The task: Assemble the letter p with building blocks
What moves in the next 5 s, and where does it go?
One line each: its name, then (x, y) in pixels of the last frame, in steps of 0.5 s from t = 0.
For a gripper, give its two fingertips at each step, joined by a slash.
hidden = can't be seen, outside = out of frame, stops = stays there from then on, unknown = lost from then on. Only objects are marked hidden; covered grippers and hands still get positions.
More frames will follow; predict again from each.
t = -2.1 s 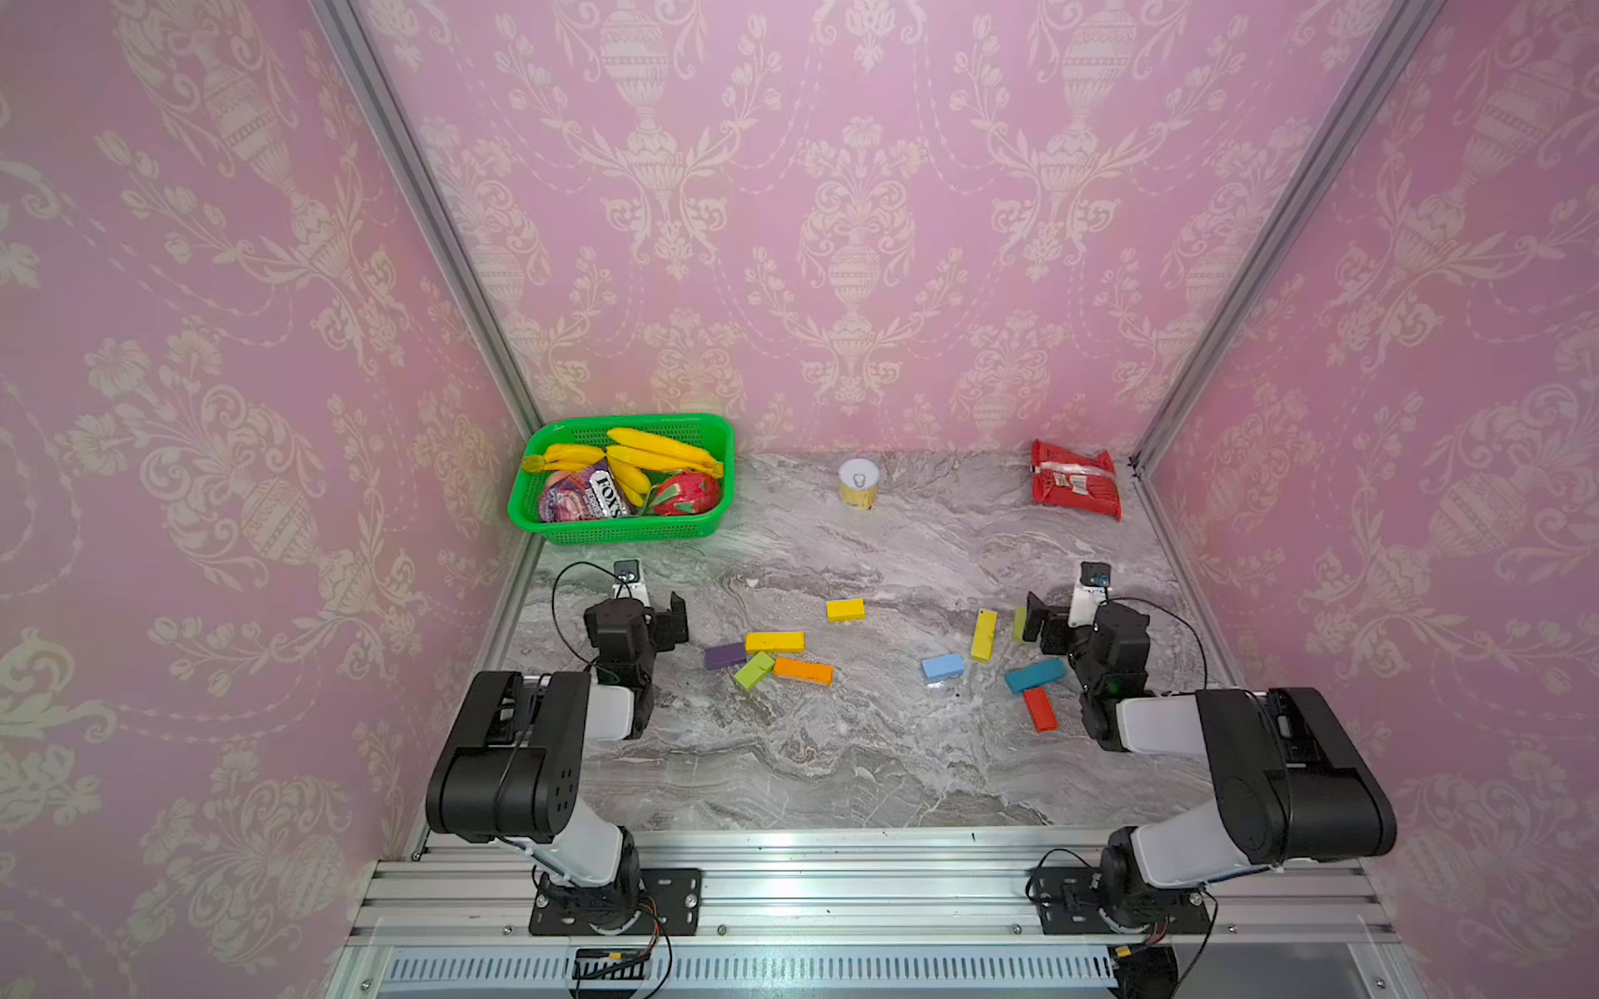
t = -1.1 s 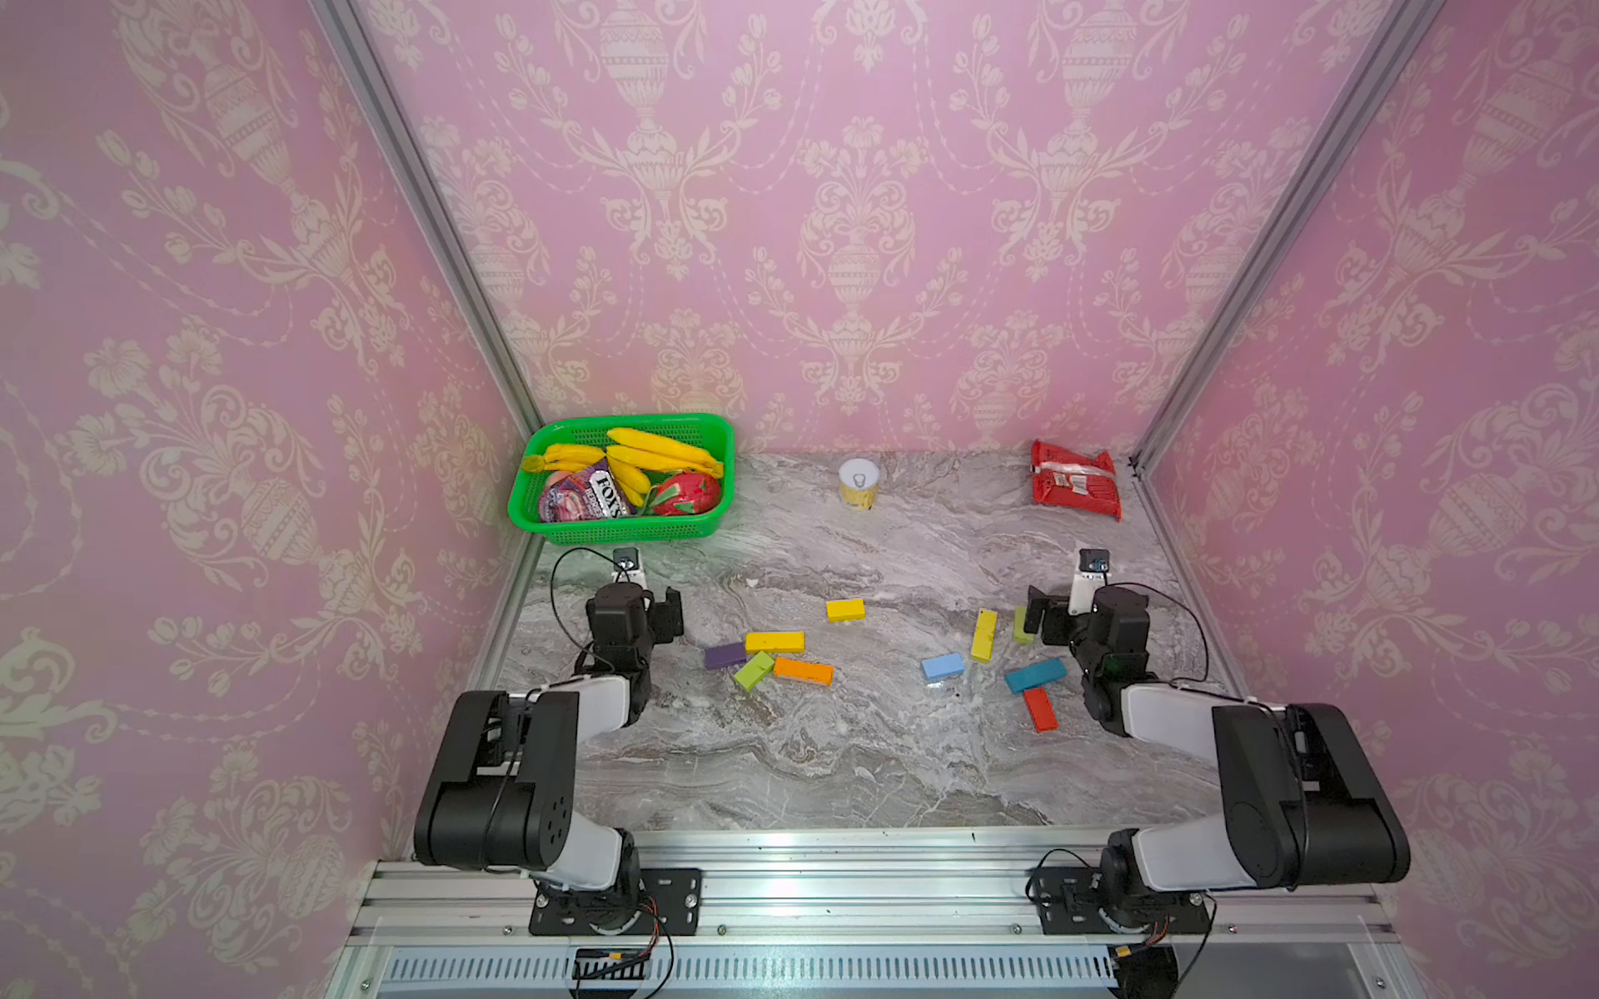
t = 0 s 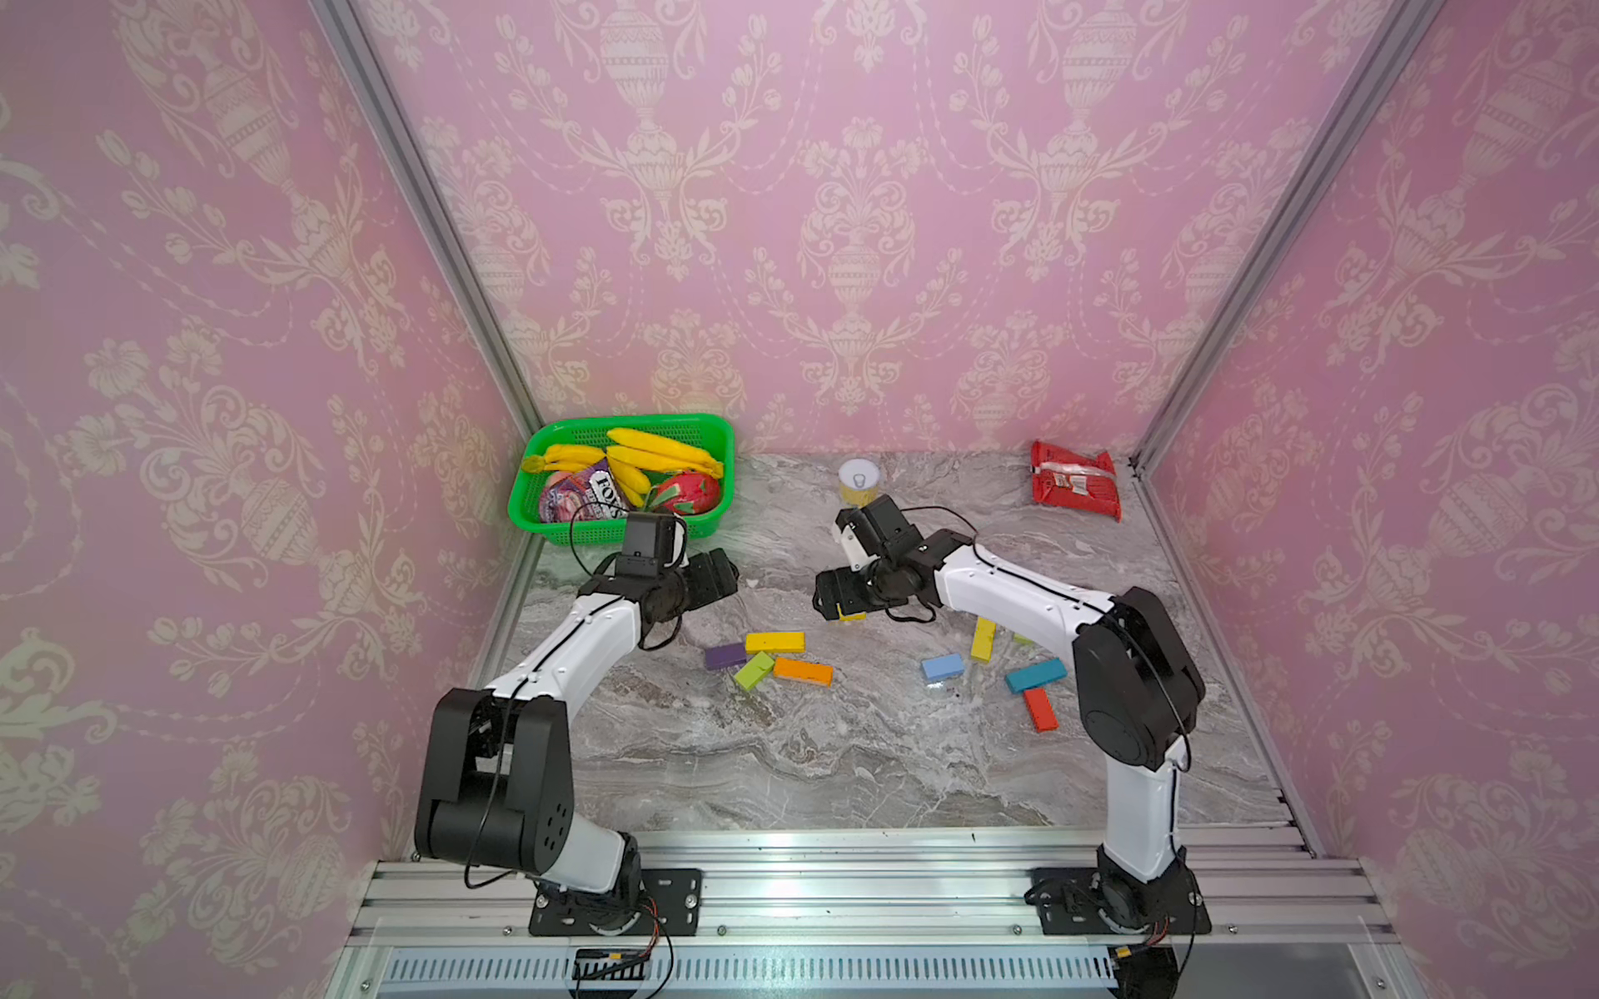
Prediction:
long yellow block: (775, 642) (775, 642) (775, 642) (775, 642) (776, 640) (777, 632) (779, 621) (785, 617) (788, 614) (790, 602) (764, 607)
robot's left gripper: (692, 591)/(736, 572) (733, 618)/(756, 605) (748, 622)/(749, 622) (742, 633)/(743, 633) (748, 639)/(748, 639) (754, 625)/(754, 625) (749, 621)/(749, 621) (756, 641)/(756, 640) (765, 642)/(765, 642) (761, 621)/(761, 621) (734, 608)/(734, 608)
robot's right gripper: (815, 603)/(862, 593) (791, 624)/(824, 621) (801, 642)/(808, 642) (803, 646)/(810, 646) (800, 646)/(807, 646) (791, 639)/(798, 639) (788, 636)/(799, 636) (813, 568)/(823, 567) (812, 596)/(821, 596) (813, 594)/(822, 594) (792, 608)/(802, 609)

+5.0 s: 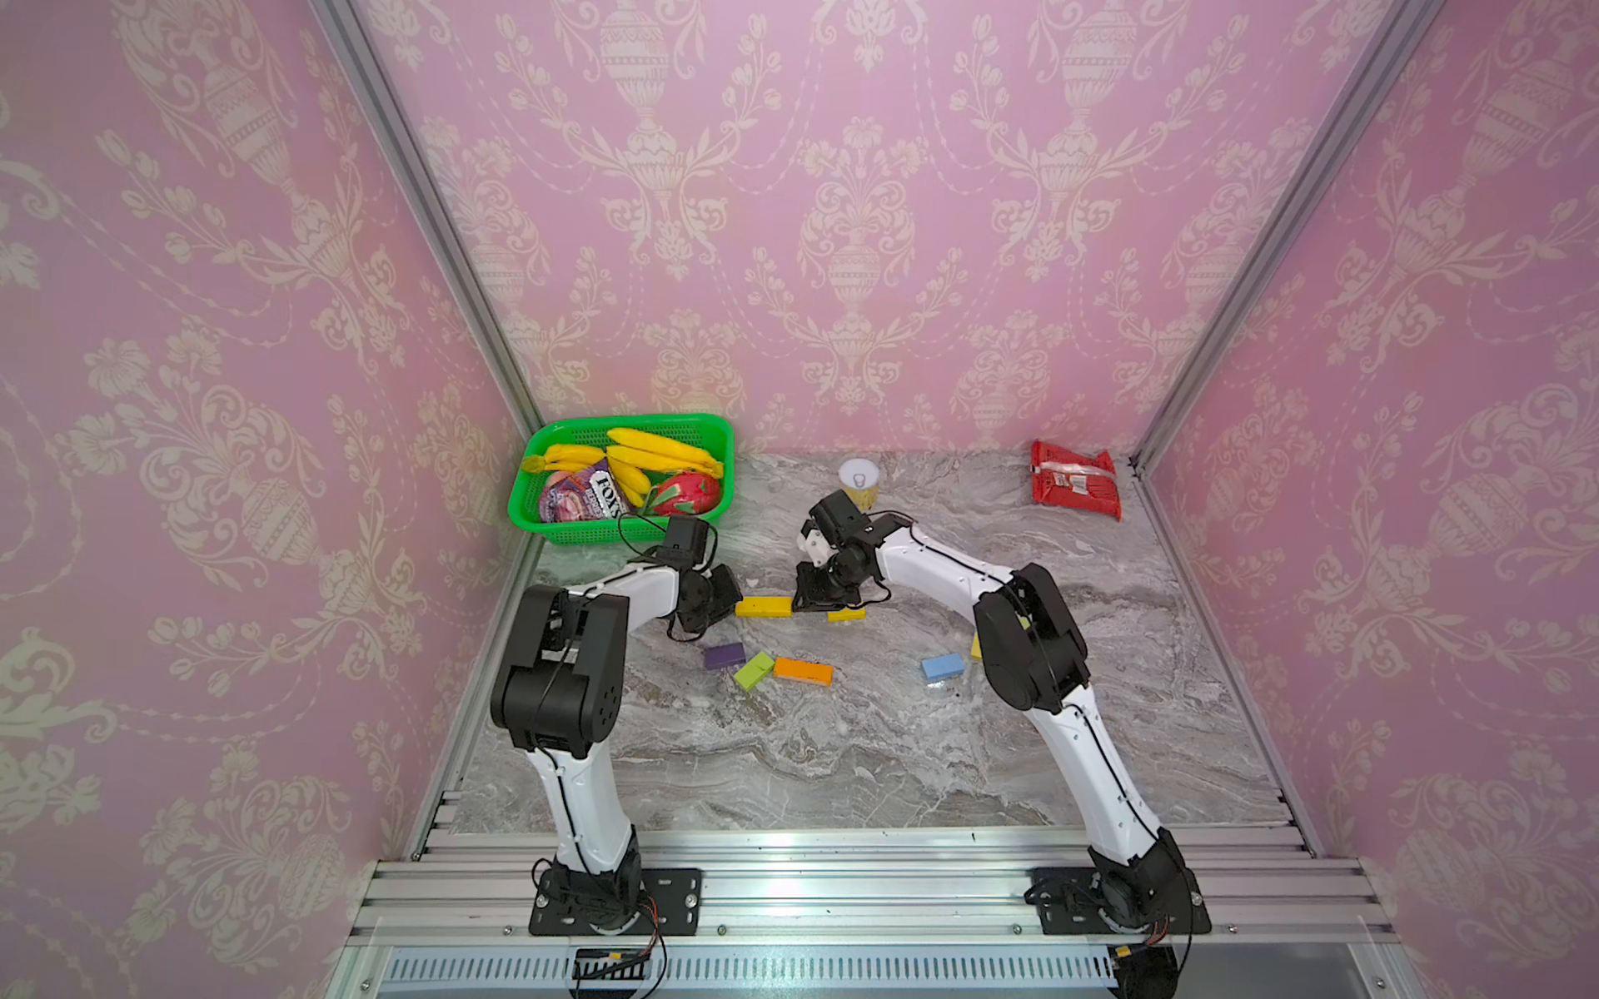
robot's left gripper: (734, 608)/(734, 608) (733, 608)/(734, 608) (723, 615)/(724, 615) (694, 616)/(707, 609) (685, 657)/(703, 646) (676, 649)/(696, 636) (684, 657)/(702, 644) (693, 650)/(709, 639) (703, 651)/(705, 650) (708, 656)/(708, 656) (722, 662)/(723, 661)
robot's right gripper: (792, 608)/(802, 609) (791, 609)/(801, 609) (783, 613)/(793, 613) (777, 612)/(796, 611) (767, 640)/(788, 637) (766, 656)/(788, 652) (750, 678)/(772, 672) (746, 690)/(767, 684) (743, 657)/(760, 653) stops

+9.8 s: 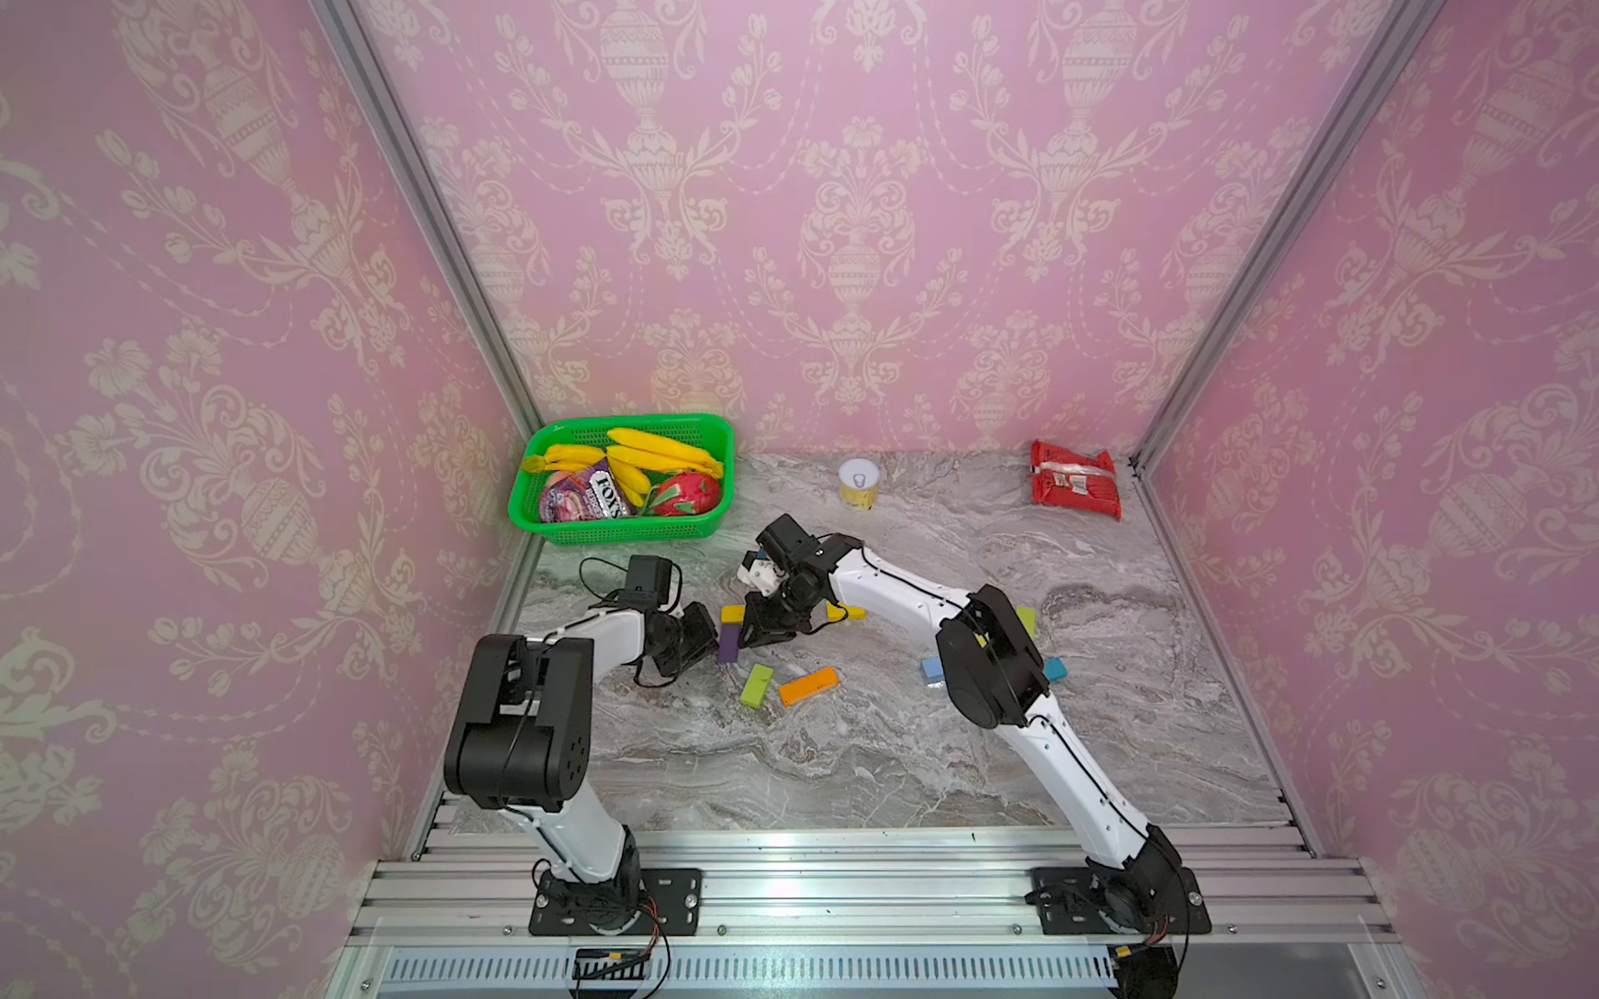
robot's left gripper: (716, 646)/(716, 646) (700, 650)/(700, 650) (704, 682)/(705, 682) (711, 672)/(712, 672) (711, 662)/(712, 662) (709, 660)/(709, 659) (710, 659)/(710, 659) (711, 659)/(711, 659) (713, 659)/(714, 659) (708, 656)/(708, 656) (682, 645)/(710, 627)
robot's right gripper: (740, 644)/(750, 644) (761, 655)/(771, 655) (754, 671)/(764, 670) (741, 672)/(751, 671) (725, 673)/(734, 672) (723, 670)/(733, 670) (724, 668)/(734, 668) (726, 665)/(736, 665) (728, 663)/(738, 663) (735, 665)/(749, 664) (742, 667)/(777, 653)

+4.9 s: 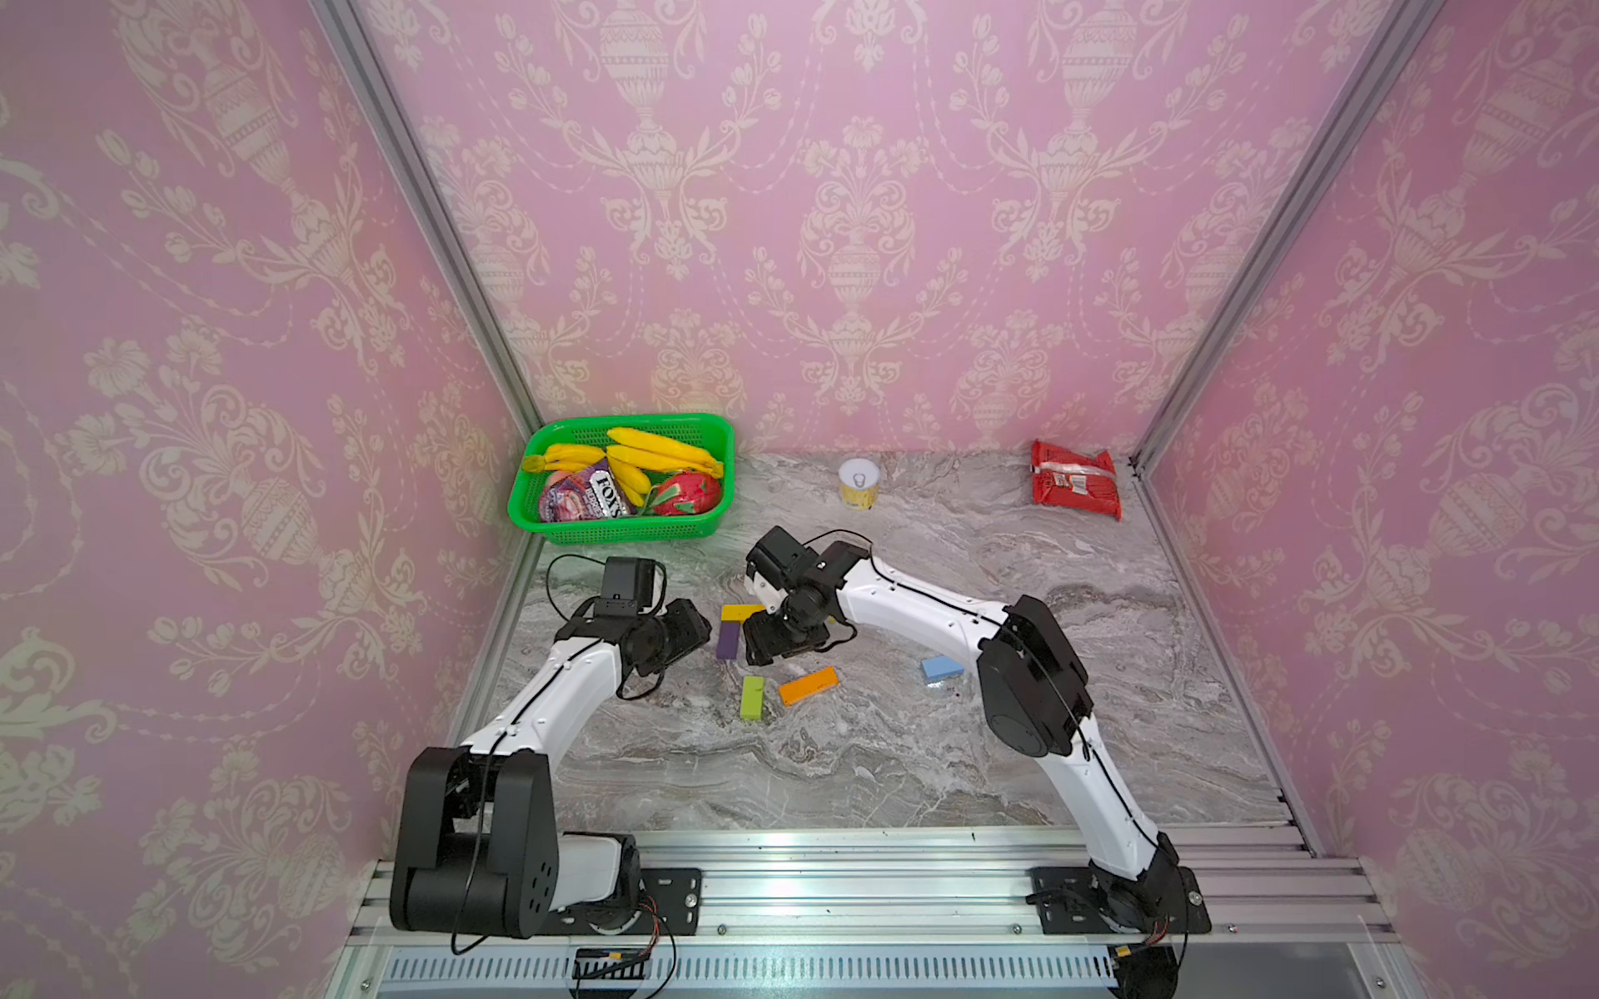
lime green block: (752, 697) (752, 698) (752, 699) (752, 700) (755, 698) (771, 680) (787, 662) (773, 654) stops
robot's left gripper: (683, 644)/(709, 627) (685, 660)/(711, 639) (676, 656)/(700, 631) (671, 654)/(694, 629) (658, 639)/(681, 613) (656, 635)/(678, 609) (659, 641)/(681, 615) (662, 644)/(684, 618) (665, 645)/(687, 619) (706, 646)/(725, 632) (739, 678)/(740, 678)
robot's right gripper: (749, 661)/(782, 650) (743, 701)/(783, 685) (740, 700)/(781, 689) (742, 701)/(778, 689) (736, 704)/(768, 694) (751, 703)/(770, 697) (771, 661)/(790, 658) (757, 651)/(775, 648) (752, 650)/(778, 646) (764, 612)/(792, 609) (802, 633)/(805, 633)

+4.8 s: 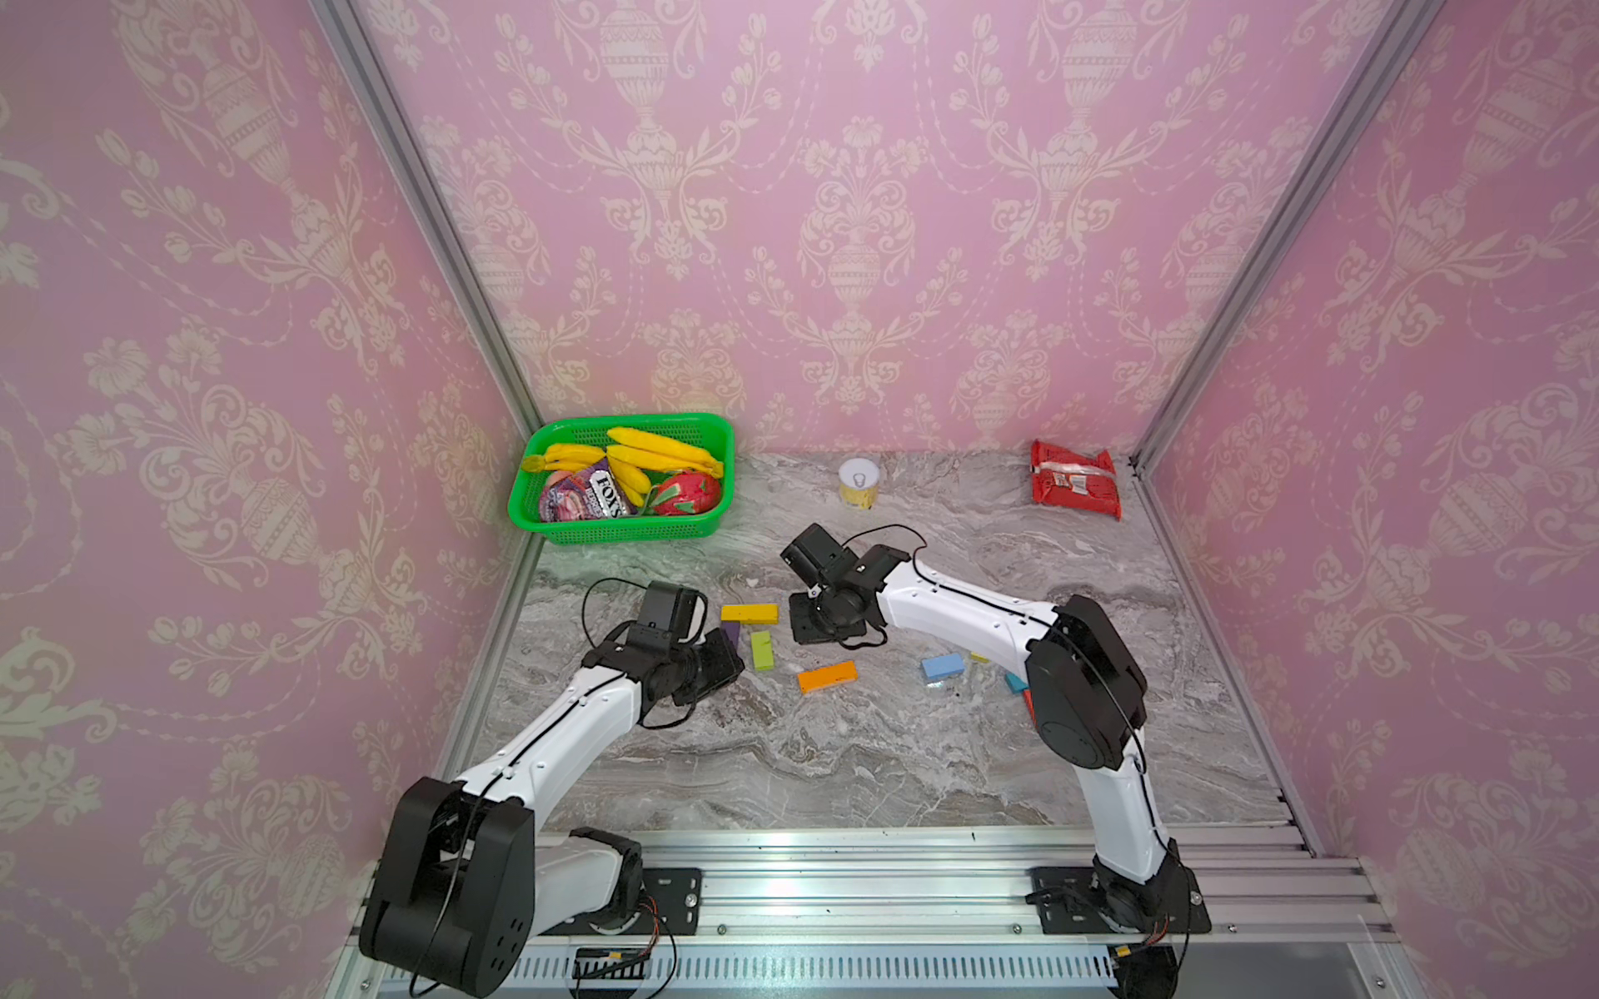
robot's left gripper: (737, 669)/(743, 666) (740, 673)/(740, 673) (749, 662)/(749, 662) (751, 654)/(752, 654) (755, 647)/(756, 647) (757, 643)/(757, 643) (757, 639)/(757, 639) (757, 637)/(757, 636) (755, 635)/(756, 635) (746, 648)/(746, 648) (744, 662)/(744, 662)
robot's right gripper: (803, 630)/(812, 629) (794, 634)/(797, 634) (786, 637)/(789, 637) (785, 653)/(788, 653) (780, 652)/(783, 652) (784, 643)/(787, 643) (780, 638)/(783, 638) (781, 637)/(784, 637) (780, 635)/(783, 636) (794, 648)/(797, 649) (787, 655)/(790, 655)

